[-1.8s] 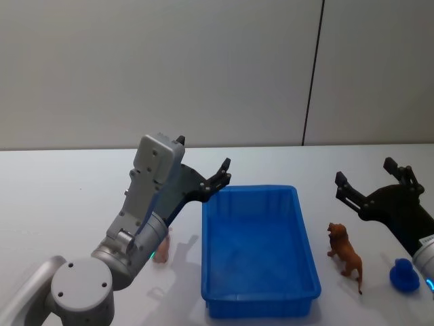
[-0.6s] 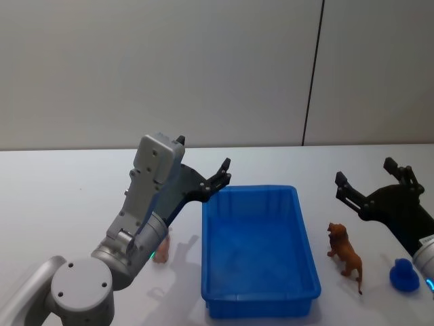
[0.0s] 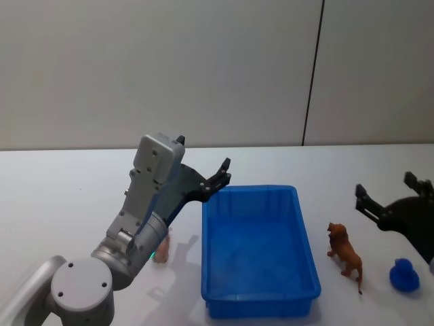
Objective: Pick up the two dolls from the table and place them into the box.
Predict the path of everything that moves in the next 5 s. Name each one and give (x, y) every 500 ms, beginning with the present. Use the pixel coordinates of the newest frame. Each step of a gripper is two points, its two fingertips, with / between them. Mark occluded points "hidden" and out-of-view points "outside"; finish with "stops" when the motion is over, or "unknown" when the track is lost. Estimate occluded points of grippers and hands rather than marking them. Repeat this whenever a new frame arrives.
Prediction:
blue rubber duck: (404, 276) (404, 276) (404, 276) (404, 276) (405, 274) (407, 273) (407, 259) (391, 222) (348, 193) (302, 198) (272, 248)
robot's right gripper: (362, 194)/(408, 182) (384, 228)/(430, 217) (388, 260)/(432, 250) (385, 276)/(428, 268) (381, 276)/(418, 270) (391, 275)/(414, 272) (394, 263)/(413, 260) (380, 223)/(395, 220) (339, 194)/(350, 190) (290, 203)/(297, 199) (261, 221)/(276, 212)

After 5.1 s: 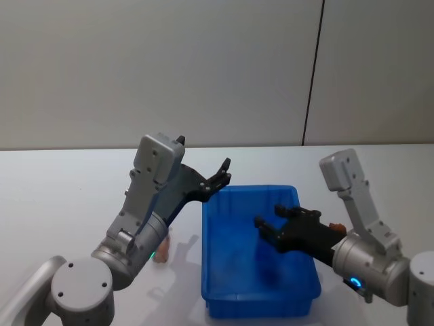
blue rubber duck: (267, 259) (255, 270) (242, 281) (230, 291) stops
brown toy lion: (345, 252) (345, 252) (345, 252) (345, 252) (345, 252) (345, 252) (345, 252) (346, 249) (344, 229) (322, 207) (282, 224)
robot's right gripper: (257, 223)/(275, 212) (248, 226)/(281, 206) (275, 220)/(312, 203) (308, 225)/(346, 210) (324, 236)/(362, 222) (329, 249)/(367, 237) (326, 259)/(358, 249) (337, 255)/(352, 250) (338, 234)/(352, 229) (314, 205)/(328, 199) (276, 205)/(290, 198)

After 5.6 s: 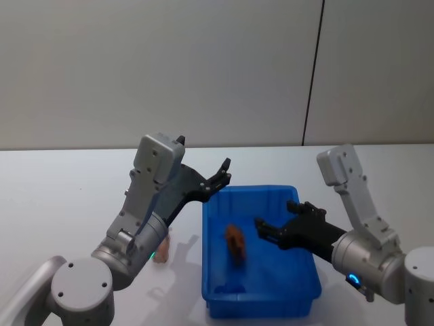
brown toy lion: (235, 244) (227, 246) stops
pink toy pig: (160, 238) (160, 238) (160, 238) (160, 238) (160, 238) (160, 238) (160, 238) (160, 238) (160, 238) (157, 235) (153, 230)
robot's left gripper: (182, 137)/(225, 159) (182, 137)/(225, 160) (167, 137)/(211, 159) (142, 152)/(186, 172) (133, 179)/(177, 193) (140, 198)/(181, 208) (142, 209)/(181, 218) (140, 223)/(177, 231) (137, 229)/(173, 237) (141, 230)/(167, 236) (146, 228)/(160, 232)
robot's right gripper: (258, 223)/(288, 208) (258, 217)/(295, 199) (260, 213)/(297, 195) stops

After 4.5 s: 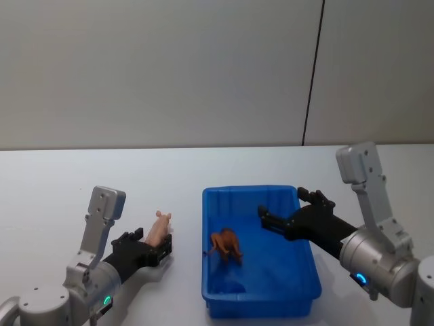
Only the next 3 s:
brown toy lion: (225, 246) (225, 246) (225, 246) (225, 246) (225, 246) (225, 246) (232, 255)
pink toy pig: (157, 235) (153, 230) (161, 200) (170, 171) (201, 164) (225, 168) (236, 210)
robot's left gripper: (141, 230)/(167, 236) (146, 228)/(160, 232) (148, 206)/(162, 211) (164, 167)/(178, 174) (197, 158)/(210, 166) (220, 165)/(231, 174) (231, 168)/(248, 184)

